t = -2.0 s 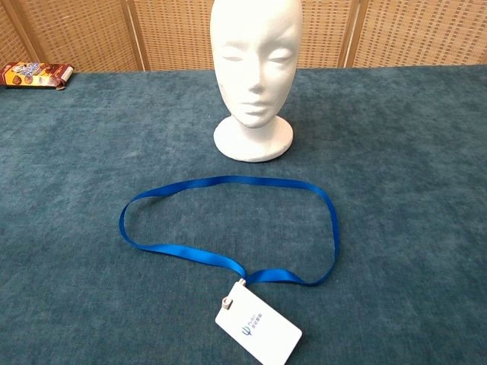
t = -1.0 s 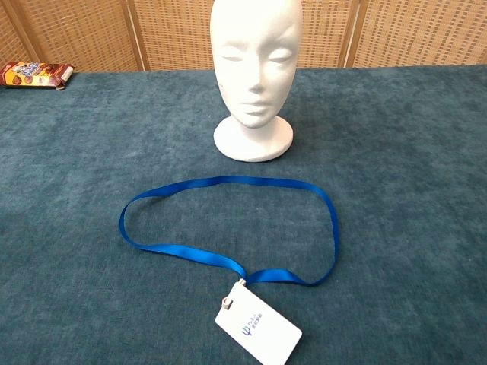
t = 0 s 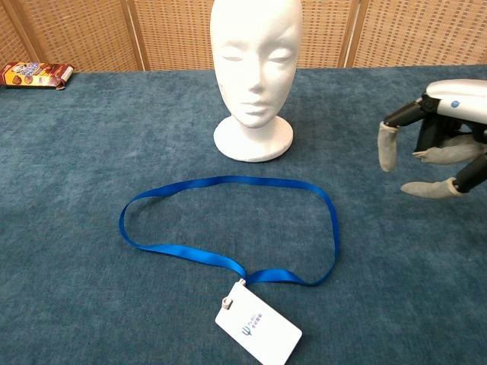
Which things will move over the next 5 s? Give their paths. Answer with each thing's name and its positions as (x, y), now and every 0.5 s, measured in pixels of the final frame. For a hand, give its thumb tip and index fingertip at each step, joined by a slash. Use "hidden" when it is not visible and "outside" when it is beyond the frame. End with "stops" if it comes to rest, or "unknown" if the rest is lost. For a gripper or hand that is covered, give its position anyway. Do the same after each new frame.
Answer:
right robot hand: (403, 188)/(388, 168) (364, 190)/(339, 170) (330, 194)/(307, 177) (337, 212)/(312, 199) (338, 221)/(317, 211) (337, 225)/(318, 215) (341, 225)/(322, 215) (346, 228)/(327, 218) (343, 230)/(327, 221) (339, 229)/(327, 221) (333, 225)/(326, 219)

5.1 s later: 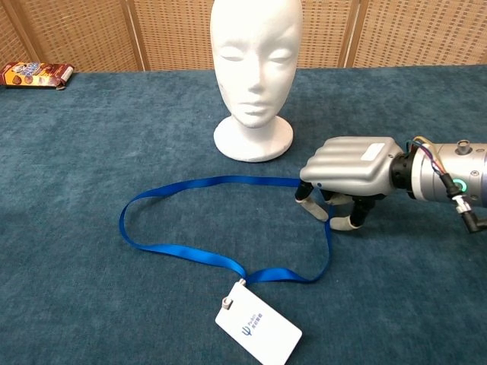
left robot hand: outside outside outside outside outside (43, 192)/(70, 168) (65, 209)/(88, 195) (84, 226)/(107, 214) (98, 230)/(121, 219) (104, 229)/(128, 219) (112, 227)/(131, 218)
right robot hand: (332, 224)/(326, 219) (328, 221)/(325, 216) (329, 220)/(326, 214) (332, 212)/(329, 206) (336, 202)/(333, 197) (338, 201)/(336, 195) (338, 205)/(336, 198) (338, 208)/(336, 202) stops

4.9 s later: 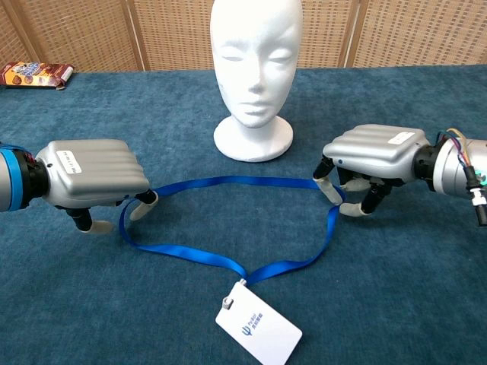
blue lanyard with white badge: (240, 268) (240, 268) (239, 268) (237, 265) (240, 219) (241, 79) (248, 55) (250, 40) (248, 33) (250, 32) (249, 29)
left robot hand: (111, 227)/(133, 217) (115, 225)/(123, 218) (116, 223)/(120, 218) (110, 211)/(112, 205) (94, 141)/(95, 132) (68, 25)/(61, 13) outside outside outside outside outside
right robot hand: (342, 208)/(339, 203) (339, 210)/(338, 205) (341, 210)/(338, 205) (337, 202)/(335, 195) (349, 132)/(347, 122) (391, 11)/(391, 0) outside outside outside outside outside

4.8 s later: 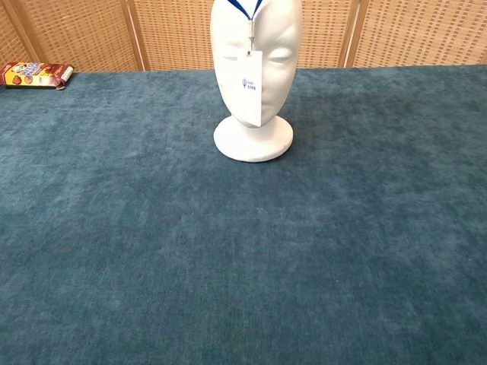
blue lanyard with white badge: (247, 27) (250, 33) (254, 51) (254, 64) (261, 83) (288, 94) (298, 118) (295, 139) stops

